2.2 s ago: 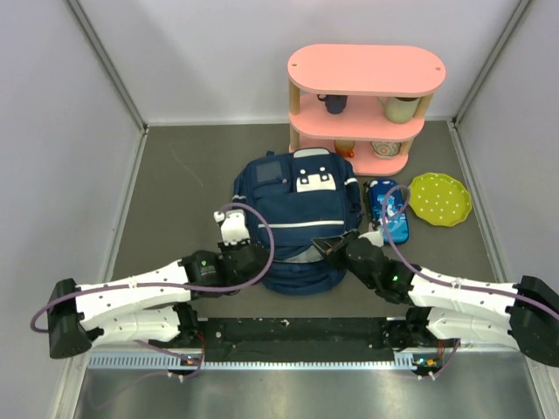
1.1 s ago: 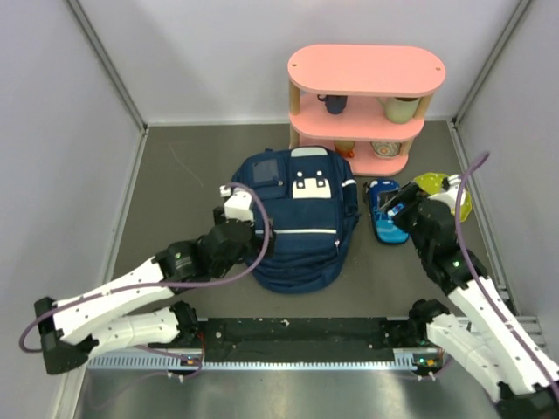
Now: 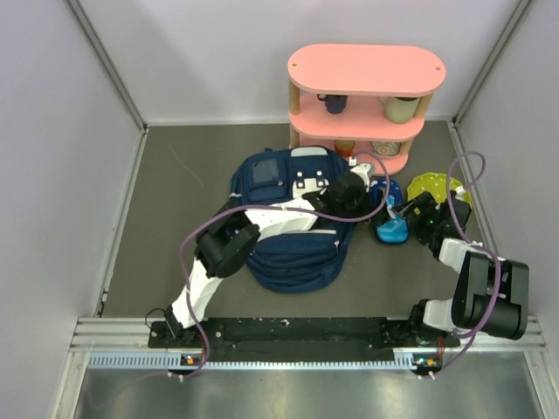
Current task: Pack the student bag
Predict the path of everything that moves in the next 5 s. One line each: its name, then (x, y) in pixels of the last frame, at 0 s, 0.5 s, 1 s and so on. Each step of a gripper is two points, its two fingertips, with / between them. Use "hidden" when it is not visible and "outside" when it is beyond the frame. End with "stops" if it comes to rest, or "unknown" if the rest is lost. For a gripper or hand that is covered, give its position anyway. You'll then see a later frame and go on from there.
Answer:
blue patterned pencil case: (388, 211) (389, 211) (389, 210) (389, 210) (390, 212) (391, 215) (391, 220) (391, 224) (390, 225) (385, 232) (374, 244)
left gripper: (378, 215)/(377, 199) (380, 218)/(378, 200) (379, 216)/(376, 196) (377, 216)/(373, 196) (376, 219)/(370, 202) (372, 224)/(363, 210) (341, 227)/(332, 209) (320, 245)/(313, 234) (322, 249)/(319, 243) (315, 242)/(312, 238) (303, 233)/(301, 229)
right gripper: (393, 209)/(401, 217) (390, 211)/(398, 219) (390, 214)/(398, 221) (388, 214)/(395, 220) (386, 211)/(392, 218) (385, 212)/(389, 217) (385, 217)/(388, 221) (385, 221)/(387, 225) (384, 222)/(386, 225) (379, 229)/(381, 233) (367, 241)/(370, 245)

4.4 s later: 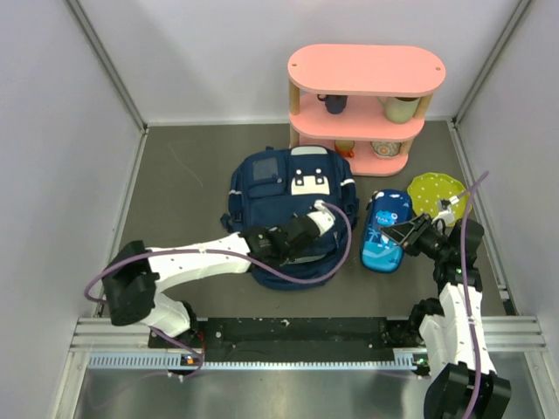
blue patterned pencil case: (386, 230) (375, 242) (359, 254) (332, 243) (314, 235) (310, 238) (307, 239) hidden hidden hidden hidden
left gripper: (316, 243)/(314, 239) (305, 234)/(303, 230) (296, 230)/(294, 225) (296, 231)/(294, 227) (295, 232)/(293, 228) (294, 232)/(292, 228) (294, 232)/(293, 228) (295, 233)/(293, 228) (294, 238)/(292, 227) (279, 254)/(275, 228) (264, 251)/(260, 237)
right gripper: (380, 228)/(383, 231) (369, 240)/(371, 243) (353, 251)/(356, 254) (334, 243)/(337, 247) (322, 236)/(329, 234) (318, 239)/(332, 228) (317, 237)/(330, 228) (326, 230)/(335, 224) (340, 231)/(349, 229) (348, 243)/(356, 240) (337, 242)/(351, 236)

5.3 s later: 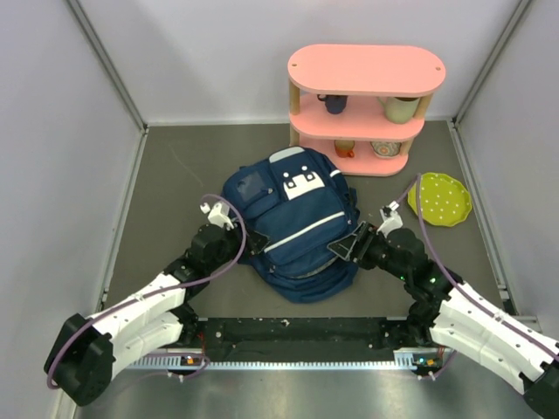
navy blue backpack: (292, 223) (275, 222) (259, 221) (259, 221) (259, 220) (259, 220) (259, 220) (259, 219) (261, 218) stops
left gripper: (266, 244)/(268, 239) (252, 248)/(254, 244) (239, 252)/(241, 248) (248, 253)/(249, 249) (247, 253)/(248, 249) (249, 253)/(249, 249) (250, 254)/(251, 249) (251, 255)/(251, 250) (258, 263)/(258, 259) (261, 263)/(261, 258) (262, 258)/(262, 253)
right gripper: (328, 246)/(349, 234) (317, 235)/(332, 220) (308, 225)/(317, 206) (323, 231)/(343, 217) (285, 279)/(297, 262) (260, 280)/(276, 266) (256, 278)/(273, 265) (257, 275)/(276, 263) (271, 270)/(285, 261) (283, 266)/(289, 261) (287, 262)/(292, 260)

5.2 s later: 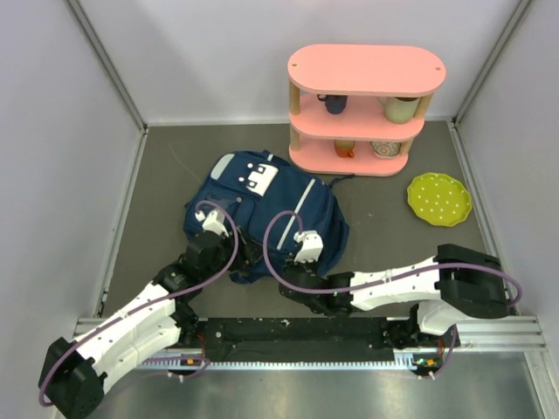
left gripper: (262, 256)/(262, 251) (257, 256)/(257, 251) (255, 255)/(255, 250) (254, 254)/(254, 249) (257, 252)/(240, 233) (265, 256)/(231, 239) (285, 255)/(247, 243) (276, 258)/(254, 250) (262, 261)/(259, 257) (263, 263)/(264, 259) (265, 261)/(245, 252)
right gripper: (289, 261)/(293, 259) (293, 260)/(297, 258) (306, 259)/(310, 258) (309, 263)/(313, 261) (305, 271)/(310, 269) (306, 271)/(311, 269) (307, 271)/(312, 269) (304, 272)/(309, 270) (300, 273)/(305, 270) (302, 277)/(306, 274) (301, 278)/(305, 275)

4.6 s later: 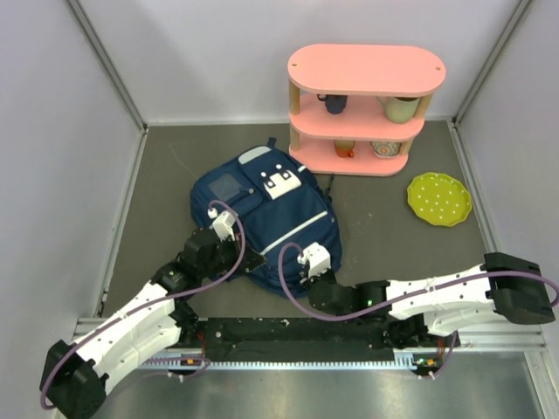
navy blue backpack: (267, 220) (269, 221) (271, 222) (269, 222) (266, 224) (266, 224) (266, 225) (265, 224) (261, 220) (256, 216) (250, 212)
left gripper: (265, 263)/(266, 259) (265, 261)/(241, 251) (267, 259)/(231, 249) (264, 261)/(246, 257) (252, 262)/(253, 259) (248, 260)/(245, 255) (245, 254)/(216, 246) (239, 244)/(203, 237) (231, 231)/(218, 226) (219, 219)/(219, 215) (207, 212)/(207, 208)
right gripper: (302, 278)/(307, 275) (301, 278)/(305, 275) (300, 277)/(304, 275) (302, 275)/(306, 273) (311, 268)/(315, 265) (319, 261)/(322, 258) (320, 262)/(324, 259) (316, 263)/(320, 259) (304, 263)/(307, 259) (284, 262)/(288, 258) (275, 254)/(278, 251)

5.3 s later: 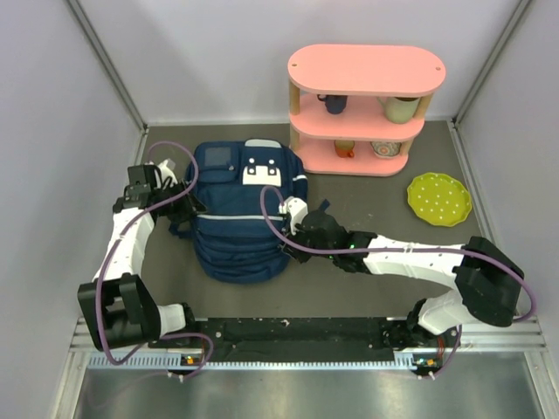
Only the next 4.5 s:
navy blue backpack: (248, 209) (248, 210) (247, 210) (246, 210) (245, 210) (246, 210) (246, 219) (242, 228) stops
left gripper: (205, 211)/(205, 207) (225, 205)/(209, 188) (266, 240)/(258, 218) (277, 251)/(278, 237) (289, 245)/(287, 240) (287, 244)/(285, 239) (263, 258)/(262, 253) (253, 266)/(252, 261) (267, 275)/(265, 255) (244, 252)/(239, 219)
right gripper: (282, 247)/(286, 244) (286, 248)/(289, 245) (288, 246)/(291, 242) (291, 242)/(295, 239) (294, 240)/(298, 237) (297, 235)/(300, 232) (299, 221)/(302, 217) (293, 209)/(295, 206) (304, 207)/(311, 188) (313, 198)/(335, 168)

